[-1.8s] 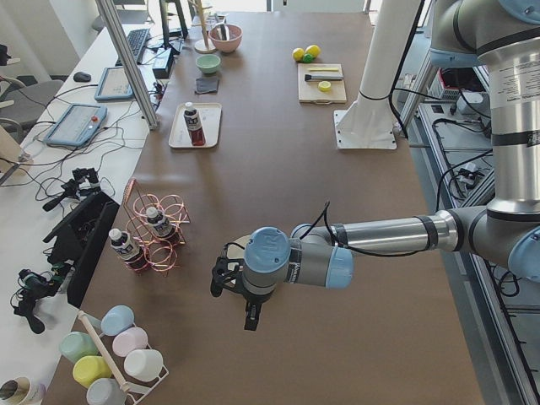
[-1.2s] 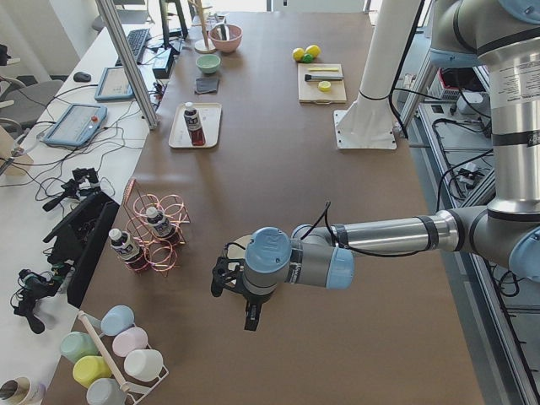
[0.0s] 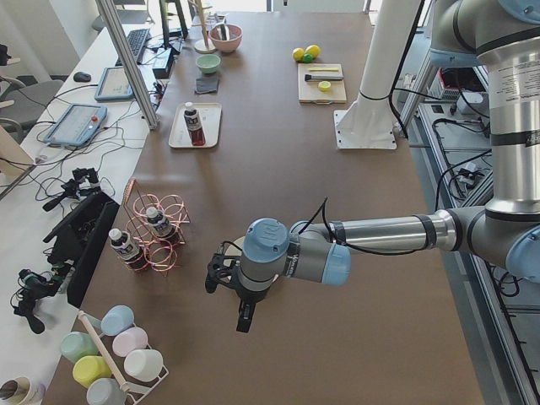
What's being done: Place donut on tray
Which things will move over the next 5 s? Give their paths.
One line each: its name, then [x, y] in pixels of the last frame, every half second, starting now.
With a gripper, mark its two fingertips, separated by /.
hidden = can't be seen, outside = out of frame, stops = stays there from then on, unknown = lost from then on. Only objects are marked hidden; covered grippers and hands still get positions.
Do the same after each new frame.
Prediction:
cream round plate: [255, 262] [255, 262] [255, 262] [255, 262] [255, 262] [255, 262] [255, 262] [255, 262] [255, 262] [254, 260] [252, 246]
golden twisted donut: hidden hidden hidden hidden hidden hidden [262, 262] [262, 262] [262, 262] [262, 259] [259, 246]
robot's left gripper: [242, 325]/[249, 293] [241, 325]/[249, 293] [237, 305]/[244, 273] [230, 289]/[238, 257] [211, 282]/[221, 252] [211, 290]/[221, 264] [223, 292]/[234, 270] [234, 294]/[241, 280] [242, 293]/[246, 284] [244, 289]/[245, 287] [240, 273]/[241, 271]

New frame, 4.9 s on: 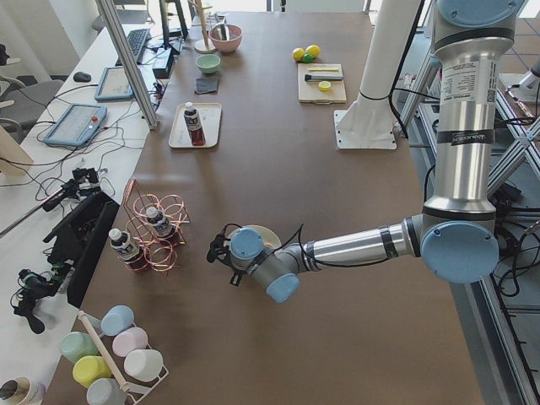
cream round plate: [253, 251] [243, 216] [244, 182] [253, 148] [262, 122] [272, 99] [279, 82] stops
golden twisted donut: [260, 251] [250, 216] hidden hidden hidden hidden [283, 84] stops
robot's left gripper: [241, 277]/[242, 275] [229, 241]/[229, 240] [235, 200]/[235, 198] [248, 167]/[248, 166] [263, 132]/[263, 131] [279, 107]/[279, 106] [283, 94]/[283, 93] stops
robot's right gripper: [283, 14]/[281, 8] [282, 17]/[280, 12] [275, 26]/[271, 21] [271, 29]/[266, 24] [271, 34]/[266, 30] [271, 48]/[268, 44] [275, 62]/[273, 59] [277, 68]/[278, 64] [280, 72]/[281, 67] stops

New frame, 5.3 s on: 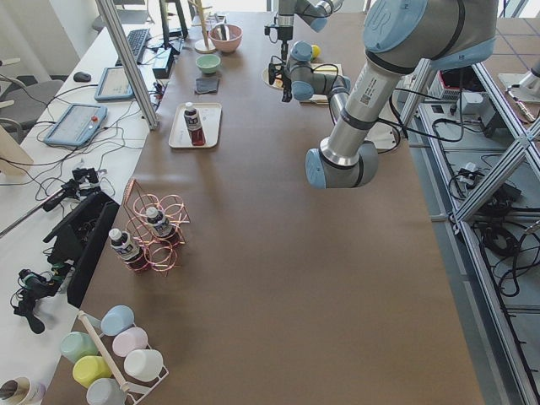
cream round plate: [281, 78] [262, 83] [242, 89] [223, 94] [206, 102] [195, 109] [194, 114] stops
golden twisted donut: [284, 81] [265, 87] [245, 93] [226, 99] [209, 106] [197, 113] [197, 118] stops
robot's left gripper: [283, 101]/[283, 90] [277, 115]/[279, 97] [267, 137]/[270, 118] [258, 151]/[264, 132] [257, 154]/[263, 135] [255, 153]/[261, 134] [252, 154]/[258, 135] [250, 162]/[257, 143] [229, 207]/[240, 186] [211, 264]/[224, 238] [210, 311]/[225, 282]
robot's right gripper: [283, 71]/[283, 71] [282, 72]/[282, 72] [264, 76]/[264, 76] [236, 84]/[236, 84] [214, 95]/[214, 95] [205, 103]/[206, 103] [201, 103]/[207, 99] [215, 83]/[222, 73] [234, 55]/[236, 46] [258, 27]/[256, 18] [270, 8]/outside

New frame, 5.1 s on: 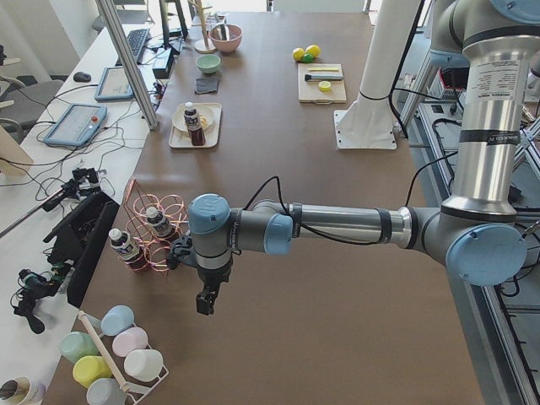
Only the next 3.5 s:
robot's left gripper: [212, 315]/[226, 286] [222, 330]/[234, 299] [228, 321]/[238, 289] stops

